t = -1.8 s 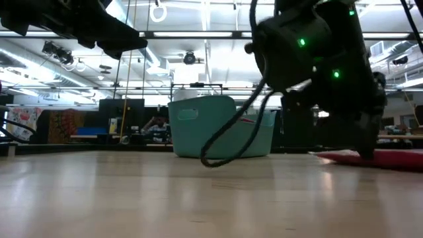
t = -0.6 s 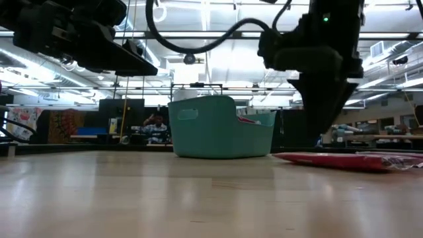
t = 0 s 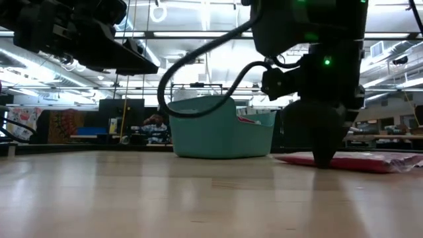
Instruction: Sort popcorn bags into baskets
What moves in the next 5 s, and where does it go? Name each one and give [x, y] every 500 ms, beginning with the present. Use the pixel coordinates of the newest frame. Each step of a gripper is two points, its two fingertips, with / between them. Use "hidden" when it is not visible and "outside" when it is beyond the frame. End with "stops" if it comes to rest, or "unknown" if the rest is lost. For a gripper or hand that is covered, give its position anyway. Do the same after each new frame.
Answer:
red popcorn bag: [347, 161] [344, 159] [318, 132] [293, 104] [269, 89] [248, 83] [232, 88] [222, 106] [217, 113] stops
teal plastic basket: [221, 128] [221, 128] [221, 128] [221, 128] [221, 128] [221, 128] [221, 128] [216, 128] [213, 128] stops
robot's right gripper: [320, 168]/[328, 158] [331, 172]/[333, 169] [315, 141]/[315, 141] [283, 88]/[283, 88] [274, 57]/[274, 57] [246, 53]/[246, 53] [233, 73]/[233, 73] [229, 106]/[227, 105] [232, 99]/[226, 93] [257, 86]/[257, 83] [336, 109]/[338, 103]

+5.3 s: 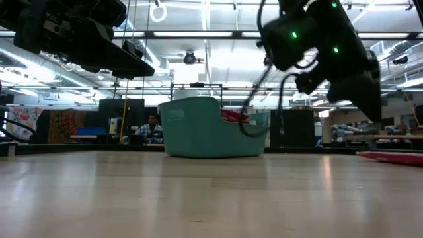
red popcorn bag: [399, 158] [399, 158] [400, 159] [368, 142] [328, 120] [268, 81] [237, 92] [220, 100] [210, 109] stops
robot's left gripper: [154, 69]/[140, 63] [154, 69]/[140, 63] [154, 69]/[140, 63] [154, 69]/[140, 63] [159, 70]/[145, 66] [166, 67]/[154, 61] [165, 70]/[153, 64] [164, 73]/[152, 68] [163, 75]/[150, 71] [157, 53]/[145, 47] [134, 46]/[123, 39]
robot's right gripper: [377, 123]/[378, 114] [398, 158]/[404, 147] [409, 170]/[415, 158] [396, 152]/[396, 151] [320, 109]/[320, 109] [278, 75]/[278, 75] [249, 87]/[249, 86] [227, 93]/[226, 92] [236, 97]/[231, 93] [244, 94]/[242, 90] [259, 75]/[260, 75]

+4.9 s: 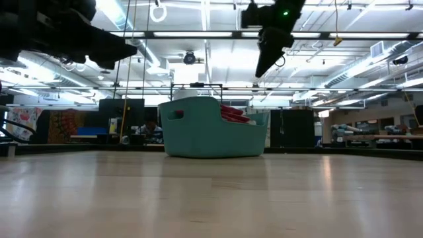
robot's left gripper: [138, 48]/[127, 41] [127, 50]/[120, 42] [124, 51]/[117, 43] [120, 50]/[116, 43] [115, 48]/[113, 43] [111, 42]/[111, 41] [110, 38]/[109, 37] stops
robot's right gripper: [256, 77]/[256, 77] [277, 73]/[278, 73] [304, 70]/[304, 71] [319, 81]/[320, 82] [325, 79]/[325, 80] [326, 75]/[326, 76] stops

